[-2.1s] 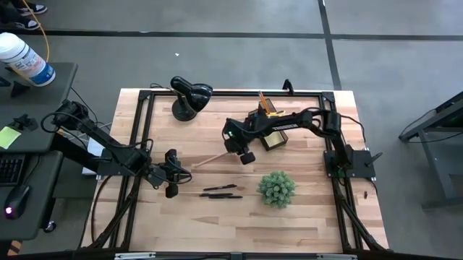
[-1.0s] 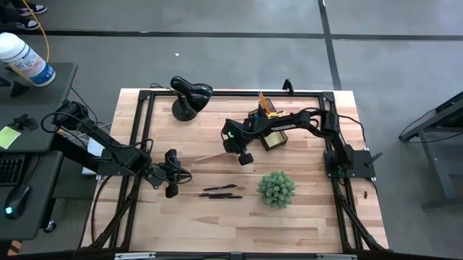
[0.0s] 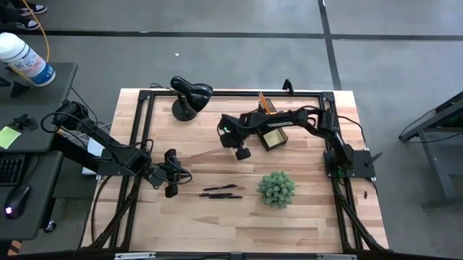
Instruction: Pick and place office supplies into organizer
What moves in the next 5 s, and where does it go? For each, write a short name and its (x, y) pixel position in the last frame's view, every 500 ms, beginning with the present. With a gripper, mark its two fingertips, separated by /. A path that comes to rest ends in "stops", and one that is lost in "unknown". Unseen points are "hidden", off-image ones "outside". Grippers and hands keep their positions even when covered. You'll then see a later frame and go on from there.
pink pencil: (210, 152) (208, 148) (205, 136) (204, 132) stops
robot's left gripper: (189, 174)/(189, 176) (188, 173)/(188, 175) (188, 168)/(188, 170) (184, 142)/(185, 144) (181, 133)/(182, 135) (180, 132)/(183, 138) (181, 136)/(184, 141) (183, 136)/(185, 141) (182, 135)/(184, 140) (185, 135)/(187, 140) (185, 137)/(188, 141)
robot's right gripper: (229, 145)/(229, 145) (230, 144)/(230, 144) (223, 137)/(223, 137) (223, 130)/(223, 128) (223, 136)/(222, 134) (222, 136)/(221, 133) (221, 135)/(220, 133) (219, 134)/(218, 131) stops

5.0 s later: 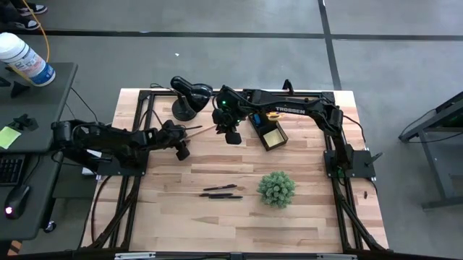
pink pencil: (202, 131) (202, 132) (202, 132) (203, 133) (203, 133) (204, 133) (208, 138) (212, 147) stops
robot's left gripper: (185, 137)/(188, 141) (185, 139)/(187, 143) (184, 140)/(187, 144) (186, 142)/(186, 142) (188, 141)/(188, 141) (190, 139)/(190, 139) (193, 141)/(193, 141) (191, 148)/(191, 149) (191, 156)/(191, 160) (190, 155)/(191, 159) (193, 154)/(194, 158)
robot's right gripper: (216, 133)/(216, 131) (216, 133)/(216, 131) (216, 133)/(216, 130) (216, 133)/(216, 130) (216, 133)/(216, 130) (216, 132)/(216, 130) (227, 123)/(227, 121) (232, 115)/(232, 113) (230, 115)/(230, 113) stops

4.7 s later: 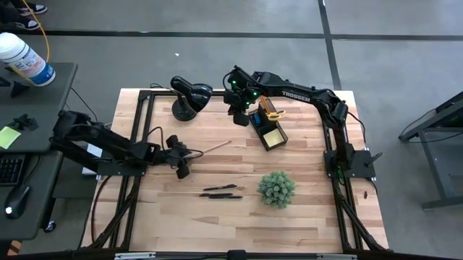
pink pencil: (213, 149) (213, 149) (214, 149) (215, 150) (217, 150) (221, 147) (227, 139) (228, 124) (218, 94) (203, 74) (198, 70)
robot's left gripper: (191, 153)/(193, 157) (193, 154)/(195, 158) (196, 155)/(197, 158) (196, 157)/(196, 157) (199, 158)/(199, 158) (204, 156)/(204, 156) (210, 149)/(210, 149) (217, 138)/(217, 138) (204, 111)/(204, 111) (188, 96)/(188, 96) (187, 94)/(187, 94)
robot's right gripper: (228, 115)/(228, 113) (228, 115)/(228, 113) (227, 116)/(227, 115) (226, 118)/(226, 116) (230, 112)/(230, 110) (241, 92)/(241, 90) (252, 86)/(253, 84) (257, 83)/(257, 82) (241, 84)/(241, 84) (219, 79)/(218, 77) (211, 72)/(207, 62)

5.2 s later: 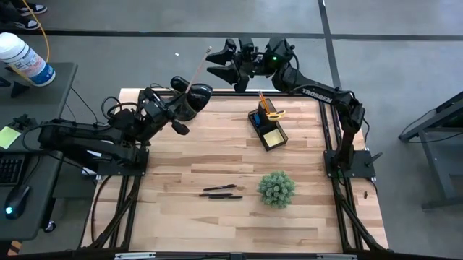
pink pencil: (198, 70) (200, 71) (200, 71) (204, 71) (219, 70) (235, 69) (252, 77) (263, 94) (265, 103) stops
robot's left gripper: (187, 94)/(187, 94) (188, 94)/(188, 94) (188, 95)/(188, 95) (188, 95)/(188, 95) (189, 96)/(190, 97) (195, 103)/(197, 107) (198, 109)/(200, 114) stops
robot's right gripper: (208, 68)/(205, 57) (207, 62)/(205, 52) (206, 61)/(205, 52) (205, 57)/(205, 57) (206, 57)/(206, 56) (214, 41)/(214, 41) (247, 58)/(247, 58) (259, 74)/(259, 74) (262, 83)/(263, 82) (264, 93)/(265, 92) (256, 86)/(261, 82)

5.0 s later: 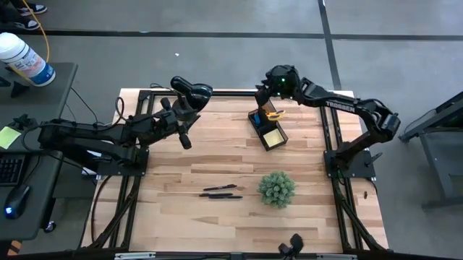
robot's left gripper: (198, 111)/(201, 115) (203, 123)/(205, 128) (203, 149)/(202, 154) (190, 175)/(188, 180) (185, 177)/(184, 182) (187, 169)/(187, 174) (189, 163)/(190, 168) stops
robot's right gripper: (256, 86)/(261, 82) (238, 104)/(240, 98) (232, 144)/(232, 136) (226, 180)/(227, 173) (233, 181)/(233, 175) (235, 184)/(234, 178) (238, 186)/(236, 180) (237, 186)/(236, 180) (235, 187)/(234, 181) stops

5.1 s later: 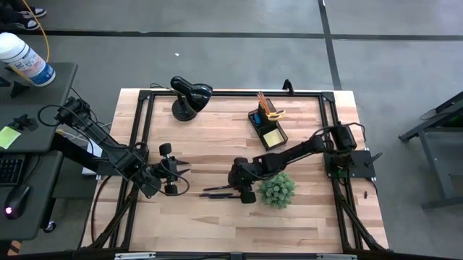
robot's left gripper: (189, 164)/(190, 169) (189, 164)/(190, 169) (189, 164)/(190, 169) (189, 164)/(190, 169) (189, 164)/(190, 169) (189, 164)/(189, 168) (189, 164)/(189, 168) (189, 163)/(189, 168) (186, 179)/(186, 183) (194, 188)/(194, 192) (200, 188)/(200, 192)
robot's right gripper: (234, 189)/(233, 183) (233, 190)/(232, 184) (235, 189)/(234, 184) (235, 187)/(235, 186) (236, 188)/(236, 188) (233, 185)/(233, 185) (230, 183)/(230, 182) (229, 185)/(229, 183) (230, 183)/(229, 179) (222, 172)/(222, 169) (223, 169)/(222, 166)

